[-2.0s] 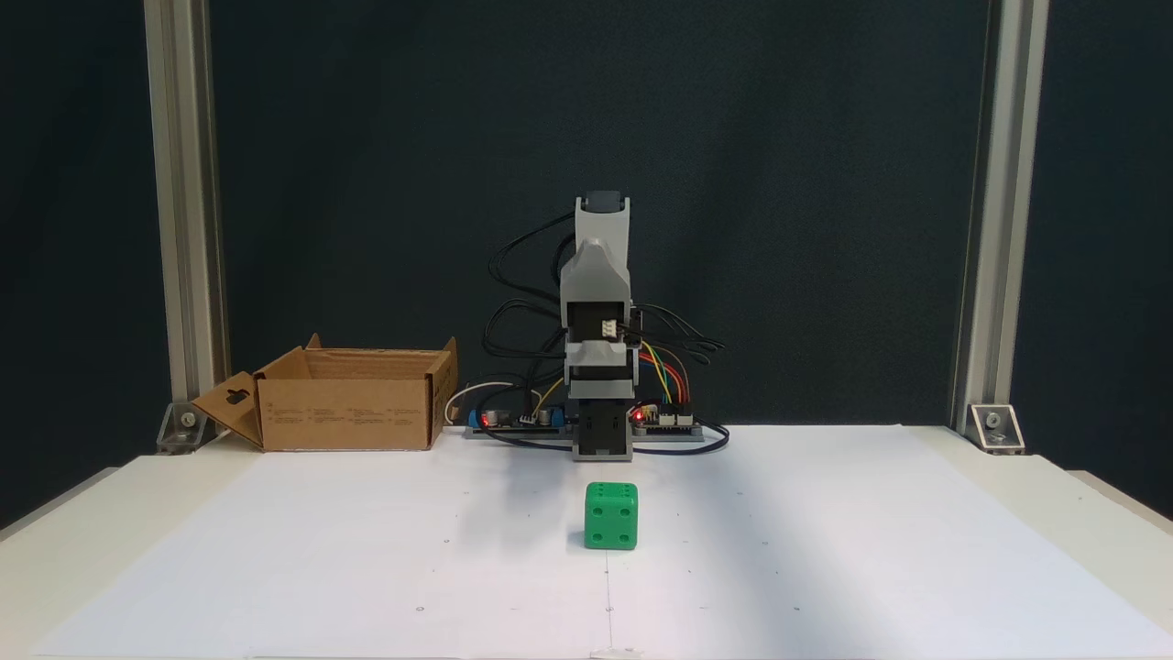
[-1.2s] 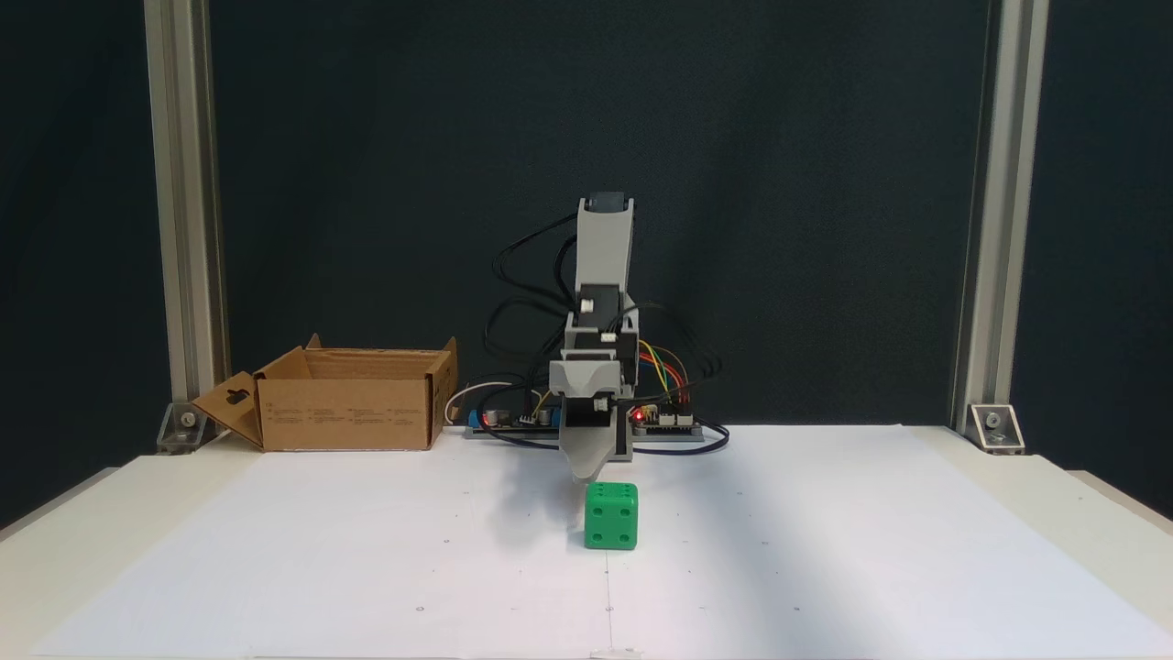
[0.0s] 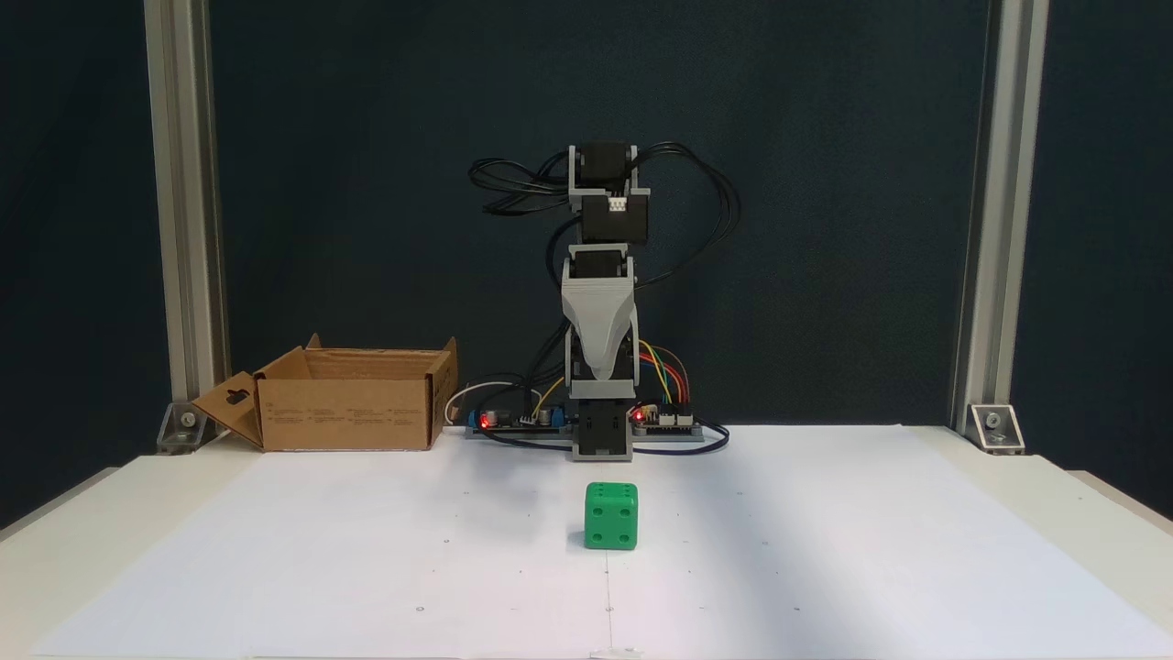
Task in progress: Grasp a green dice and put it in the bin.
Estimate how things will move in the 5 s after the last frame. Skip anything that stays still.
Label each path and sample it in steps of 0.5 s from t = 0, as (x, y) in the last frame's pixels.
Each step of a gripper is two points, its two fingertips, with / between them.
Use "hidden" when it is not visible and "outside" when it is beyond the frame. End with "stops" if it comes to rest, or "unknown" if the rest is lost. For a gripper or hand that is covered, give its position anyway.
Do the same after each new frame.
grey robot gripper: (599, 374)/(599, 379) (605, 363)/(603, 365) (601, 381)/(601, 381) (599, 396)/(600, 394) (597, 411)/(600, 407) (596, 431)/(599, 424) (596, 458)/(599, 449) (600, 478)/(602, 466) (602, 503)/(604, 487) (603, 529)/(604, 509) (604, 547)/(606, 525)

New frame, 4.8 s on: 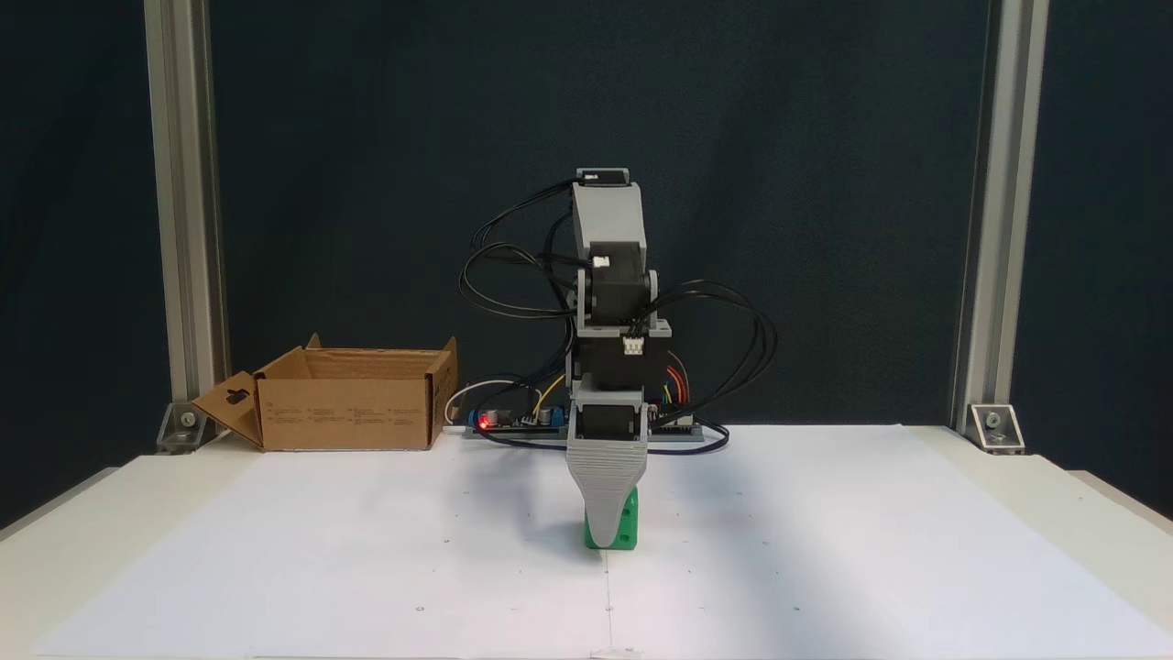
green dice: (610, 515) (610, 515) (610, 518) (610, 507) (606, 423) (592, 317) (438, 280) (406, 291) (372, 340) hidden hidden
grey robot gripper: (603, 544)/(605, 523) (605, 552)/(607, 528) (606, 554)/(607, 529) (607, 542)/(607, 518) (602, 452)/(603, 436) (585, 334)/(592, 330) (401, 292)/(456, 304) (372, 301)/(427, 309) (340, 345)/(398, 349) (310, 362)/(381, 368) (298, 275)/(367, 307)

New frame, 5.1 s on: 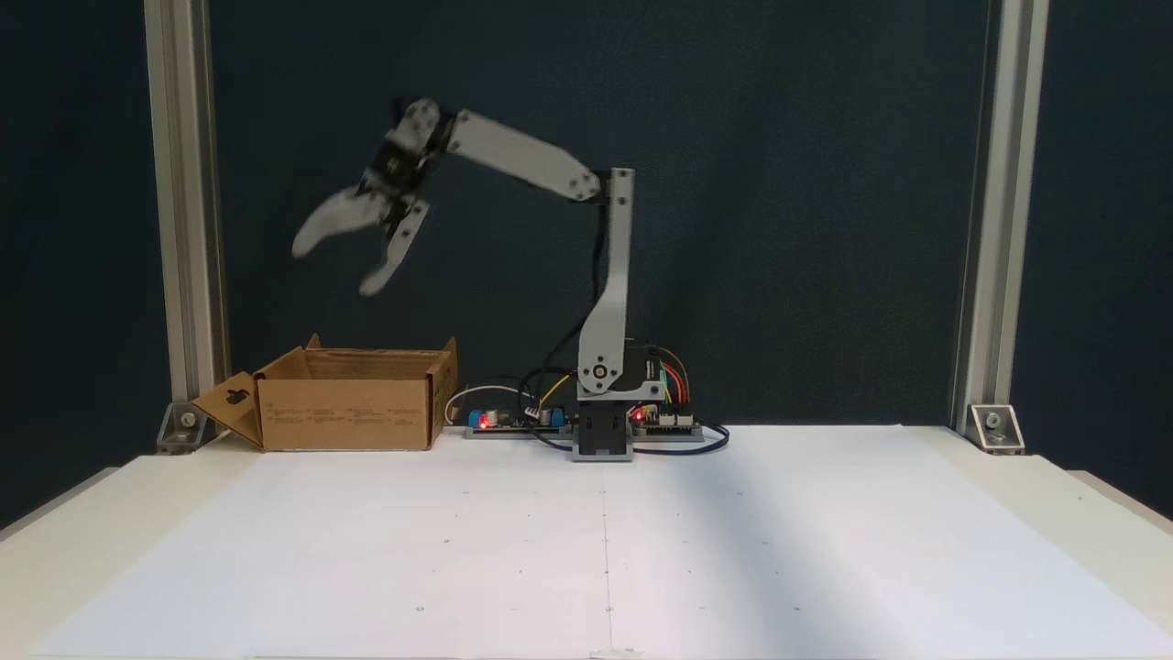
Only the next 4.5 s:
grey robot gripper: (297, 253)/(365, 292) (370, 187)/(423, 259) (693, 176)/(667, 268) (655, 257)/(638, 341) (616, 288)/(609, 381) (603, 342)/(597, 443) (603, 358)/(596, 460) (601, 279)/(601, 389) (607, 227)/(601, 328) (607, 242)/(601, 350)

